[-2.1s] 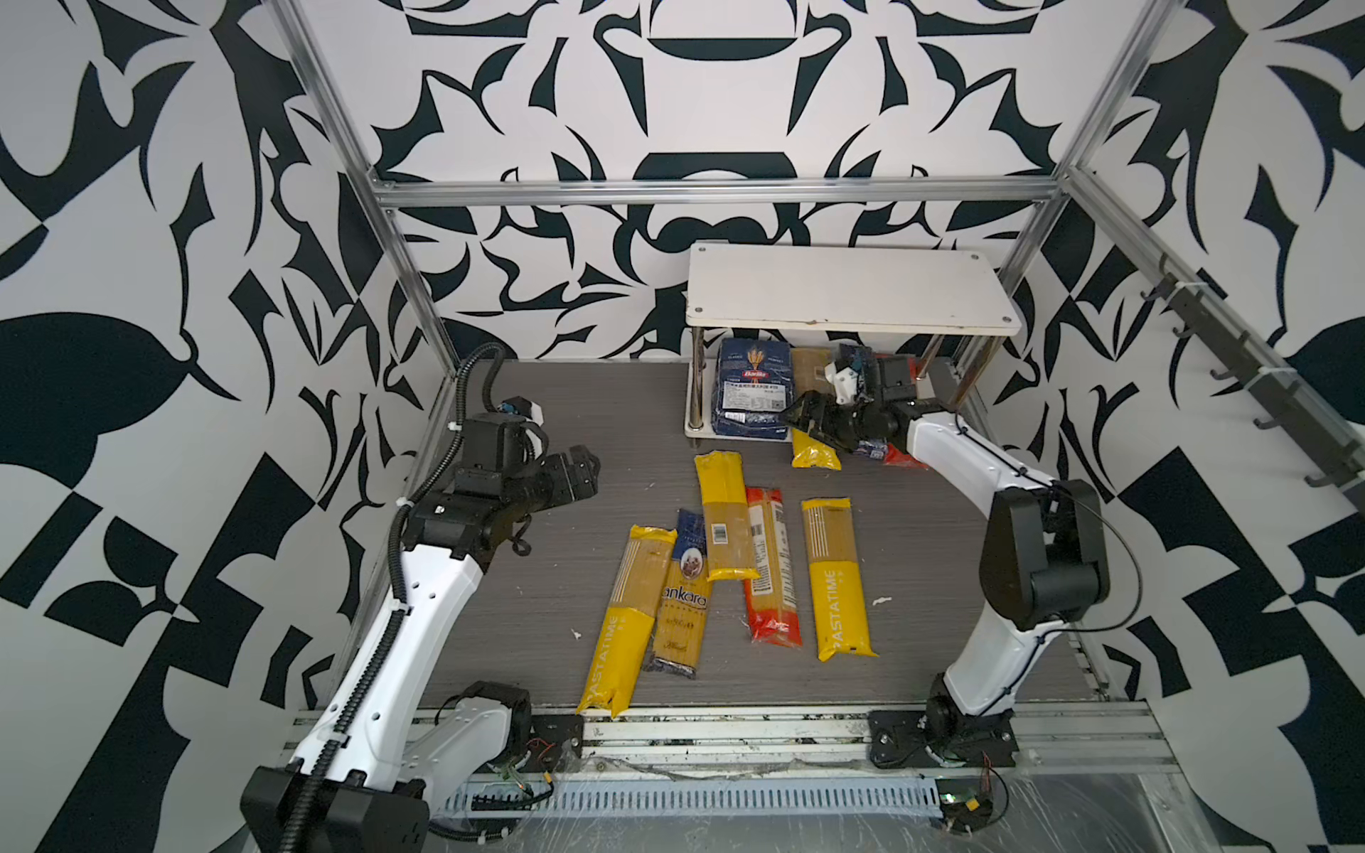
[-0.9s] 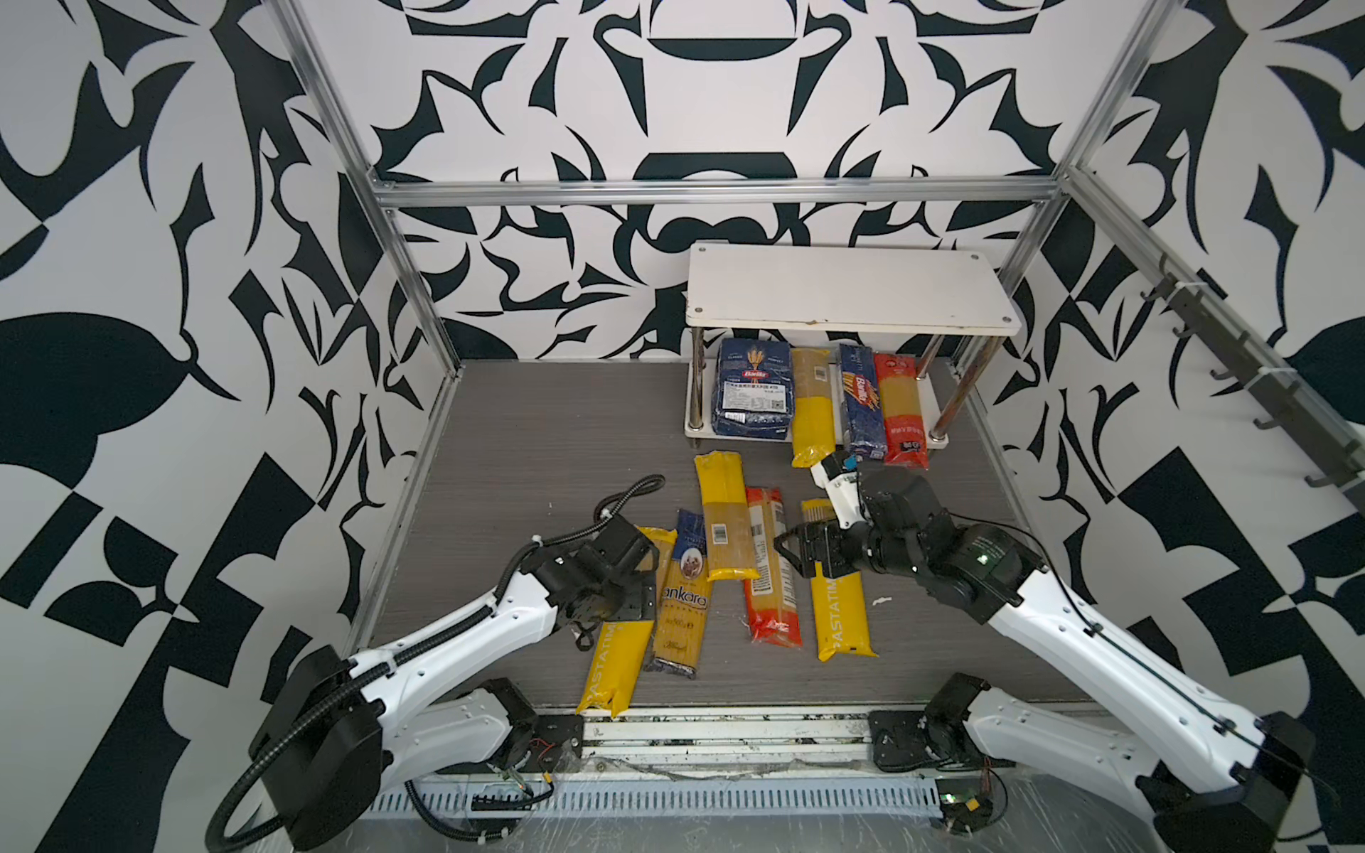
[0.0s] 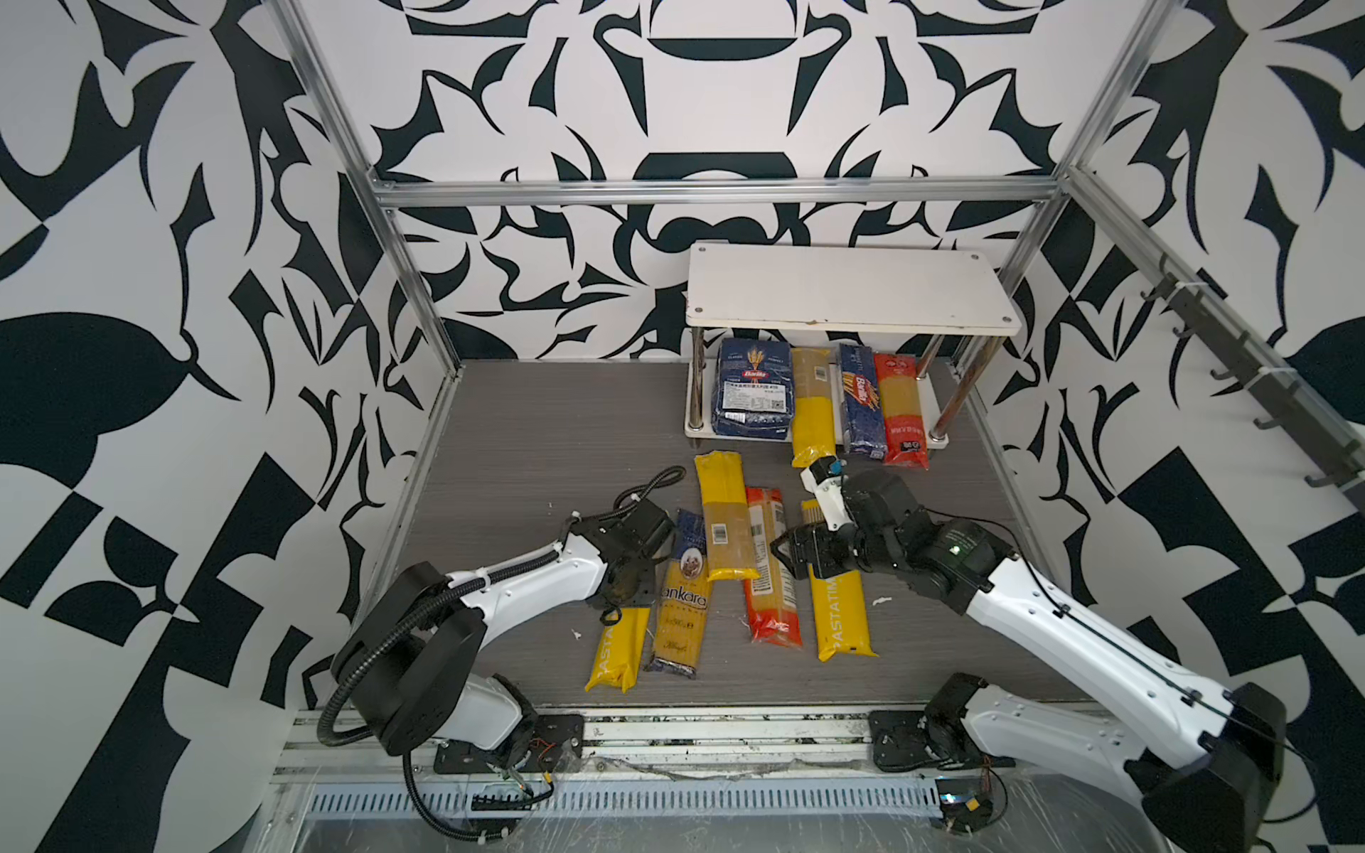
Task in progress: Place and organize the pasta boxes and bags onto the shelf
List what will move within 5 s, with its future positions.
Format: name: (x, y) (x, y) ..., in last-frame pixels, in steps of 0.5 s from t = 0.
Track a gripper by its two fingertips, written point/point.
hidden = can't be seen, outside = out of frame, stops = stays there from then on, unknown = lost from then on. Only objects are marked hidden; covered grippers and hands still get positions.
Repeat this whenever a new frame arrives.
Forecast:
long yellow spaghetti bag: (631, 601) (642, 561) (642, 561) (642, 561) (642, 561) (642, 561) (642, 561) (637, 562) (630, 564) stops
yellow spaghetti bag with barcode: (725, 516) (725, 516) (725, 516) (725, 516) (723, 516) (720, 514) (719, 514) (710, 511) (698, 508) stops
robot's left gripper: (616, 592)/(641, 592) (637, 537)/(663, 537) (604, 520)/(660, 519) (568, 510)/(625, 503) (571, 514)/(627, 508) (573, 514)/(629, 509) (573, 514)/(629, 509) (571, 521)/(627, 514) (566, 523)/(622, 516) stops
robot's right gripper: (772, 548)/(816, 537) (766, 552)/(811, 542) (742, 560)/(787, 547) (713, 559)/(759, 548) (703, 556)/(749, 546) (697, 555)/(742, 547) (698, 554)/(740, 550) (694, 545)/(731, 542) (668, 543)/(706, 540) (659, 538)/(700, 533) (674, 529)/(693, 530)

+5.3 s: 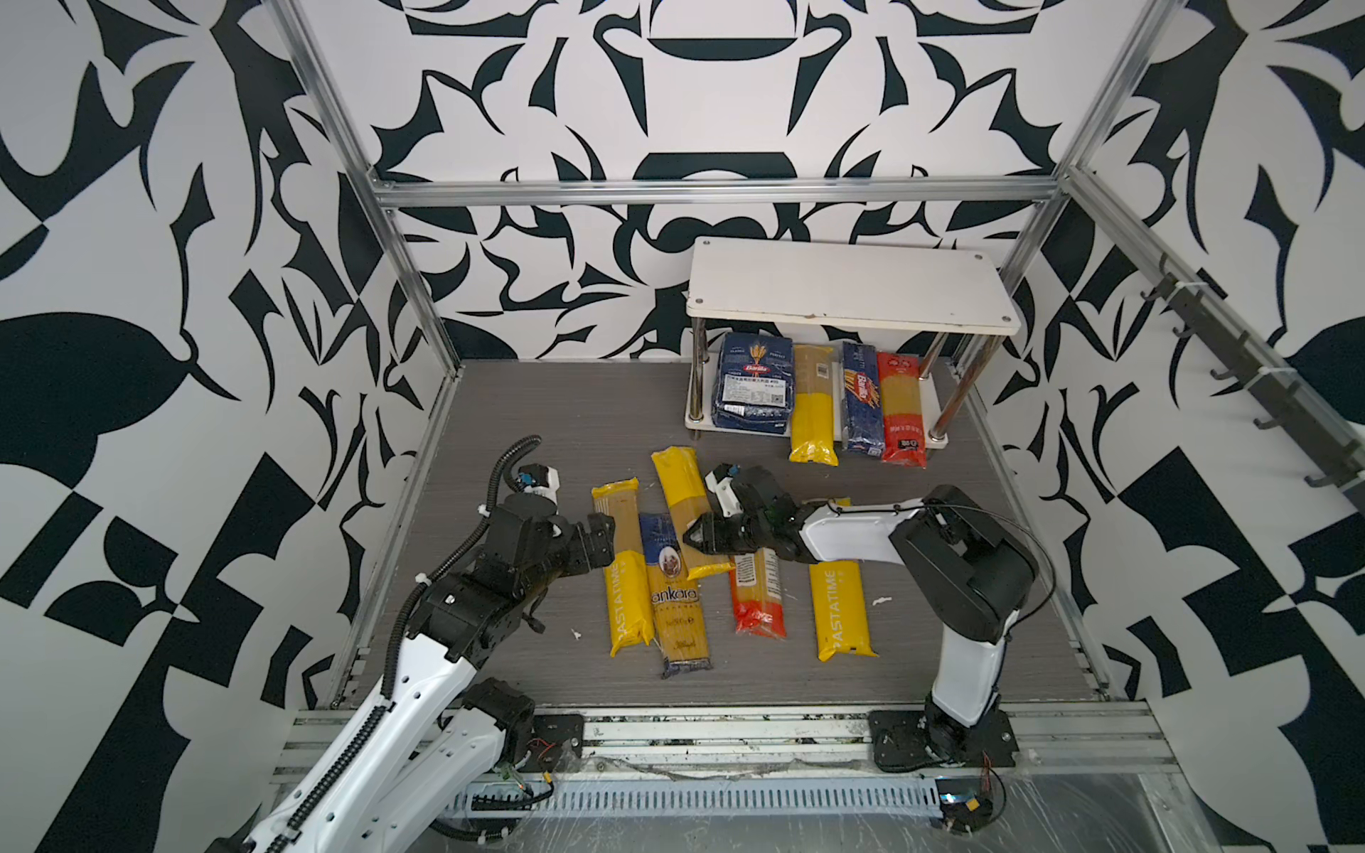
yellow spaghetti bag with barcode: (691, 512) (712, 535) (731, 543) (735, 494) (759, 433) (819, 346) (912, 274) (965, 282) (970, 293) stops
robot's left gripper: (556, 531)/(613, 522) (553, 526)/(611, 516) (552, 513)/(611, 503) (554, 494)/(614, 486) (556, 483)/(617, 477) (579, 458)/(638, 454) (598, 440)/(656, 437) (614, 439)/(670, 436) (616, 437)/(671, 436) (615, 436)/(670, 436) (590, 462)/(647, 459)
robot's right gripper: (685, 542)/(702, 543) (710, 572)/(727, 572) (729, 566)/(746, 567) (733, 525)/(750, 525) (757, 474)/(774, 474) (808, 364)/(825, 368) (889, 290)/(907, 299) (972, 297)/(987, 311) (960, 279)/(992, 307) (970, 277)/(1016, 308) (931, 324)/(982, 347)

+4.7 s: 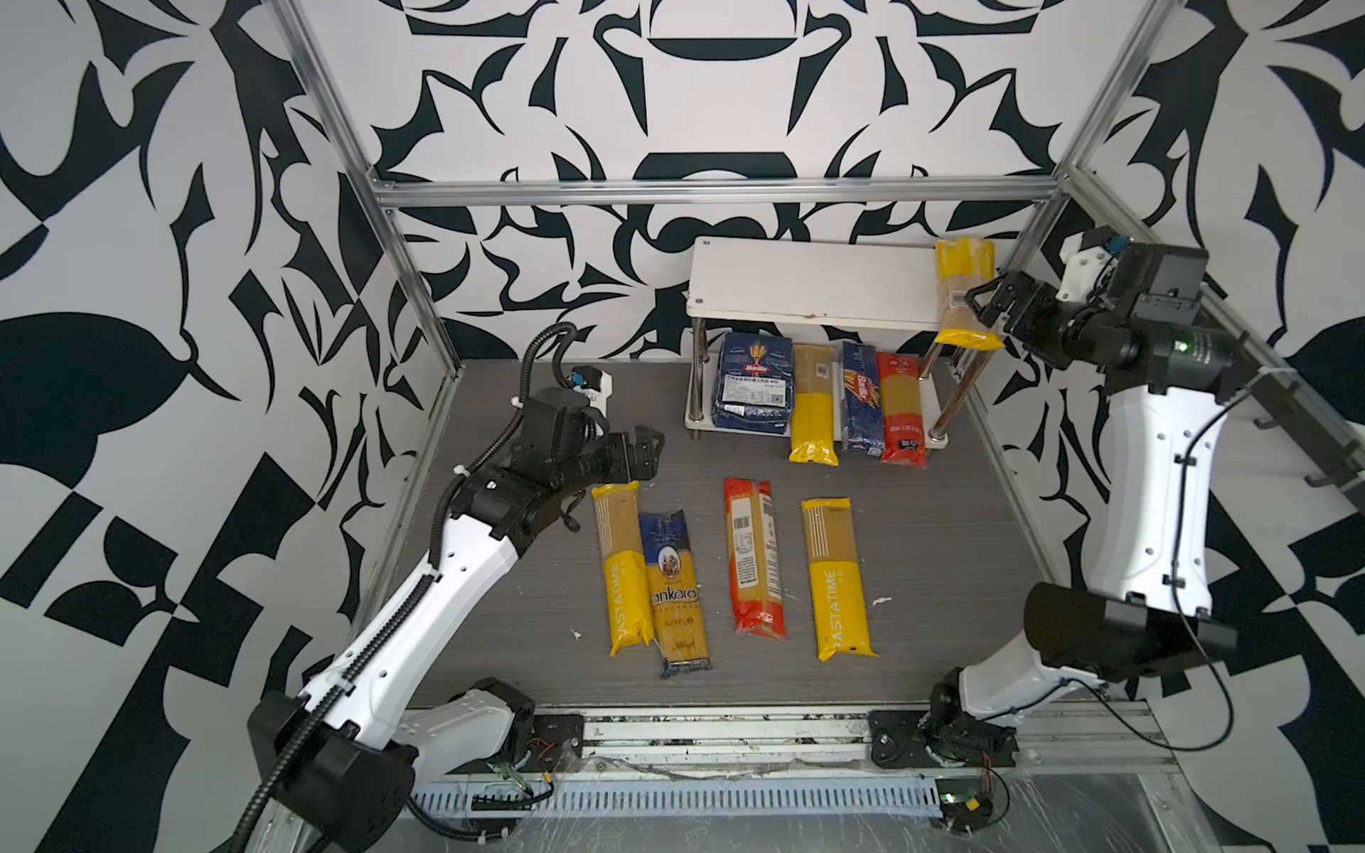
yellow spaghetti bag with white lettering: (836, 578) (836, 578) (836, 578) (836, 578) (836, 578) (836, 578) (836, 578) (835, 578) (826, 573) (816, 569) (807, 559)
robot's left gripper: (606, 440)/(663, 439) (580, 471)/(637, 468) (559, 497)/(617, 491) (558, 516)/(615, 506) (577, 517)/(631, 507) (590, 521)/(642, 510) (600, 530)/(653, 521) (627, 542)/(681, 540) (631, 541)/(686, 539) (610, 547)/(665, 543) (601, 550)/(657, 545)
robot's right gripper: (966, 295)/(1014, 325) (905, 351)/(957, 369) (857, 436)/(908, 444) (825, 525)/(873, 528) (817, 573)/(869, 576) (811, 574)/(866, 577) (812, 573)/(866, 577) (811, 599)/(865, 604) (802, 610)/(859, 611) (777, 599)/(832, 601) (777, 590)/(826, 594)

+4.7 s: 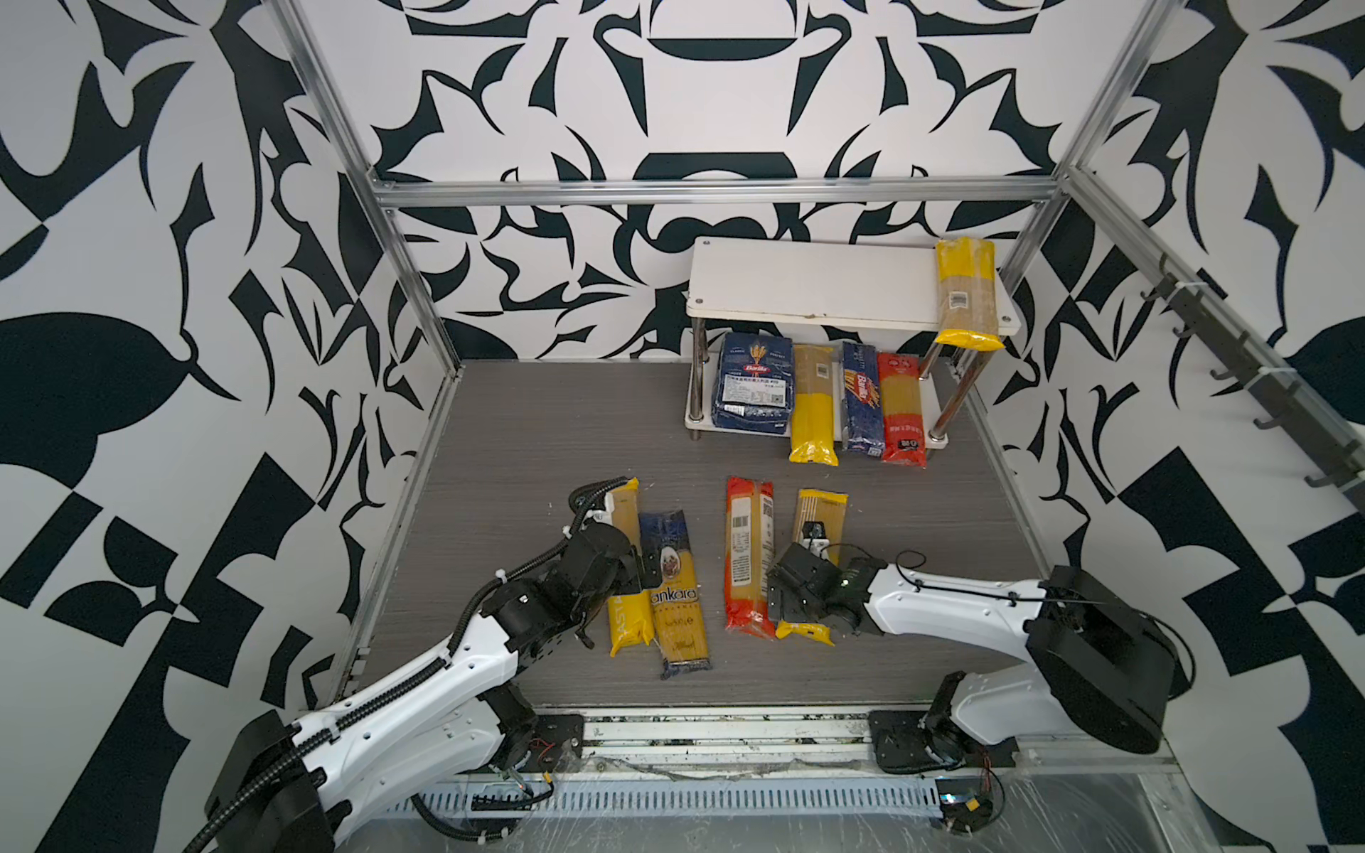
yellow spaghetti bag with white lettering: (813, 567) (804, 554) (807, 566) (809, 568) (808, 566) (802, 569) (802, 566) (800, 561) (804, 559) (799, 536) (794, 498)
robot's left gripper: (605, 549)/(660, 544) (598, 552)/(655, 547) (590, 554)/(647, 550) (591, 549)/(649, 545) (588, 543)/(647, 541) (593, 536)/(652, 535) (591, 523)/(651, 522) (589, 512)/(651, 512) (589, 508)/(651, 508) (588, 511)/(650, 511) (581, 499)/(645, 499)
robot's right gripper: (778, 599)/(834, 601) (784, 586)/(818, 589) (788, 590)/(816, 593) (794, 596)/(817, 601) (792, 593)/(810, 601) (786, 593)/(802, 601) (788, 590)/(802, 600) (787, 580)/(801, 590) (792, 580)/(806, 590) (787, 562)/(799, 571) (782, 521)/(794, 529)

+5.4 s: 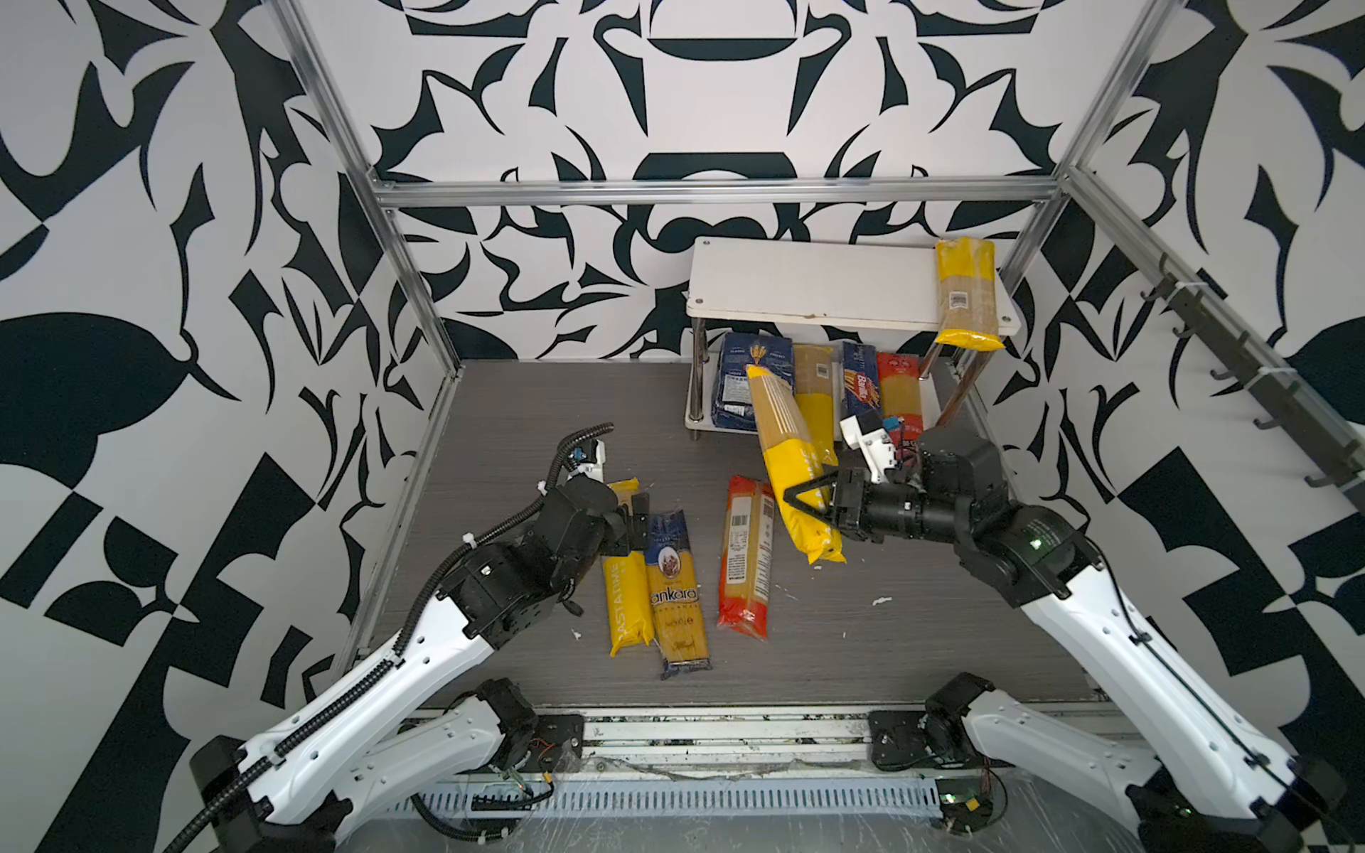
yellow spaghetti bag with white lettering: (796, 467) (798, 392) (847, 321) (885, 275) (909, 267) (904, 287) (897, 296) stops
robot's left gripper: (584, 496)/(648, 499) (588, 485)/(653, 490) (580, 475)/(643, 478) (583, 461)/(644, 463) (579, 457)/(640, 457) (580, 457)/(640, 457) (579, 457)/(638, 457) (571, 460)/(632, 459) stops
robot's right gripper: (785, 495)/(796, 502) (788, 421)/(799, 430) (835, 337)/(844, 350) (870, 290)/(879, 305) (887, 284)/(903, 296) (891, 300)/(913, 312) (903, 262)/(933, 277) (836, 258)/(867, 266) (810, 284)/(842, 291) (834, 276)/(867, 283) (832, 275)/(865, 282)

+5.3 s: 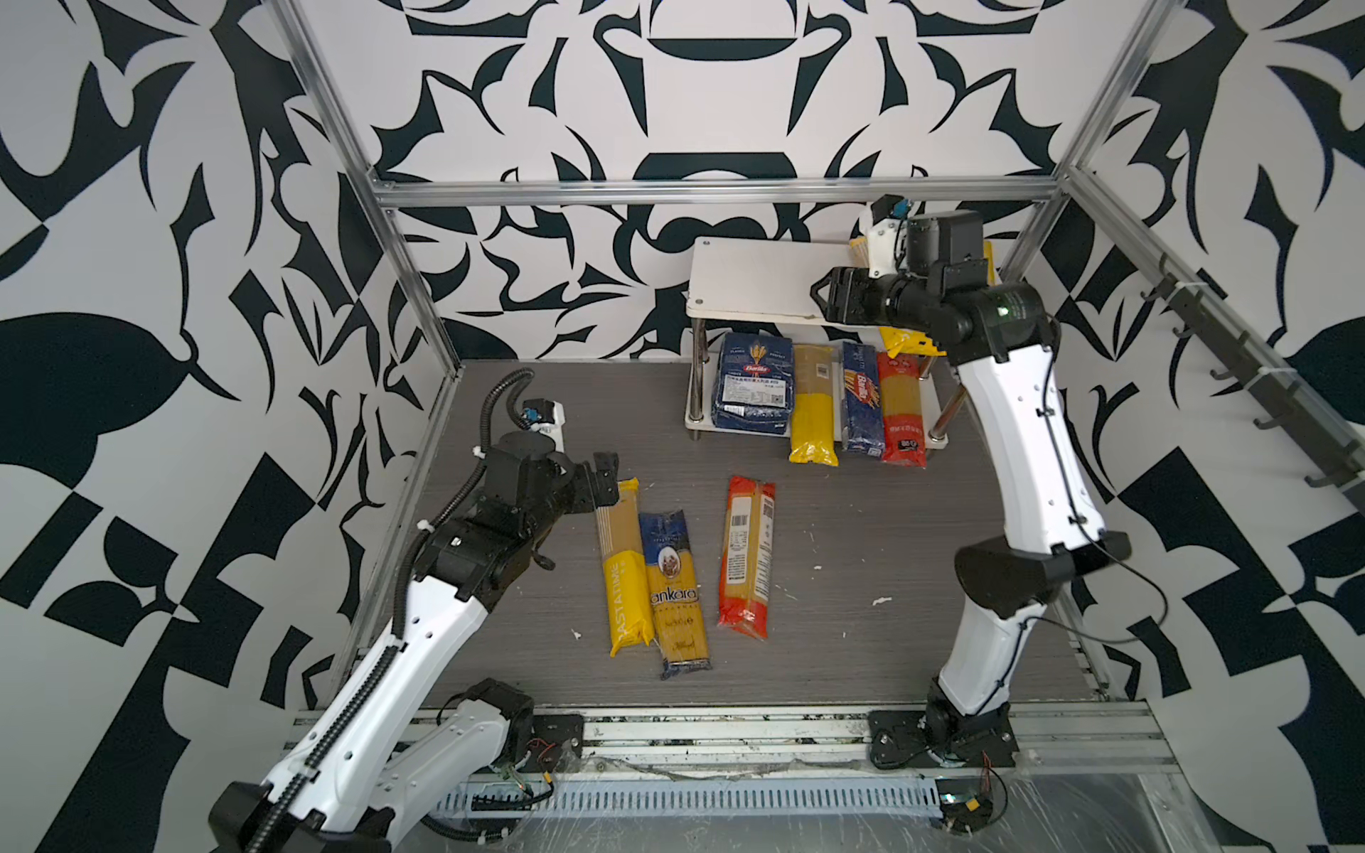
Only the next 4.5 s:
robot's left gripper: (556, 462)/(616, 458) (545, 506)/(603, 495) (553, 544)/(606, 529) stops
robot's right gripper: (813, 289)/(850, 291) (801, 404)/(839, 397) (787, 523)/(822, 515) (769, 573)/(818, 565) (743, 593)/(796, 581) (729, 602)/(782, 589) (719, 603)/(773, 591) (711, 603)/(765, 590) (726, 595)/(756, 591) (737, 597)/(756, 594)

